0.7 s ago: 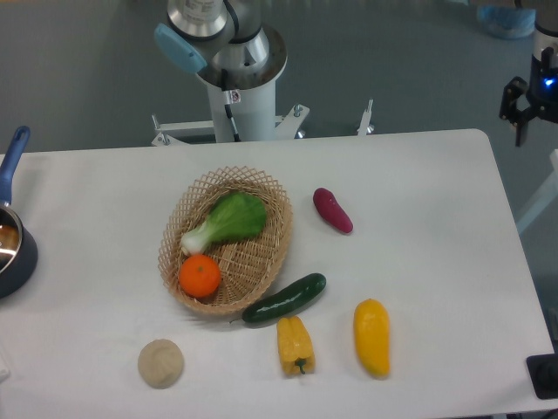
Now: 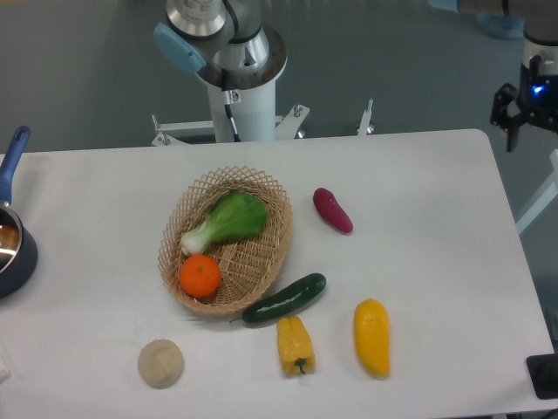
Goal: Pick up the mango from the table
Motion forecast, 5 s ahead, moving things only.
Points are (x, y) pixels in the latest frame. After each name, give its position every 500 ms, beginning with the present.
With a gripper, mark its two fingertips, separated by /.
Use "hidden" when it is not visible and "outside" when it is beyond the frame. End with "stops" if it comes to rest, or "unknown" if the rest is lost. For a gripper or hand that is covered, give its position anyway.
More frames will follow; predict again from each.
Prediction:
yellow mango: (372, 338) (372, 338) (372, 338) (372, 338) (372, 338) (372, 338) (372, 338) (372, 338) (372, 338) (386, 345) (429, 323)
gripper: outside/(514, 148) (550, 183)/(493, 165) (527, 210)/(467, 197) (500, 242)/(440, 241) (458, 284)/(404, 285) (425, 309)/(374, 306) (405, 323)/(355, 318) (401, 328)/(352, 321) (391, 332)/(349, 326) (380, 332)/(367, 330) (422, 347)/(405, 345)

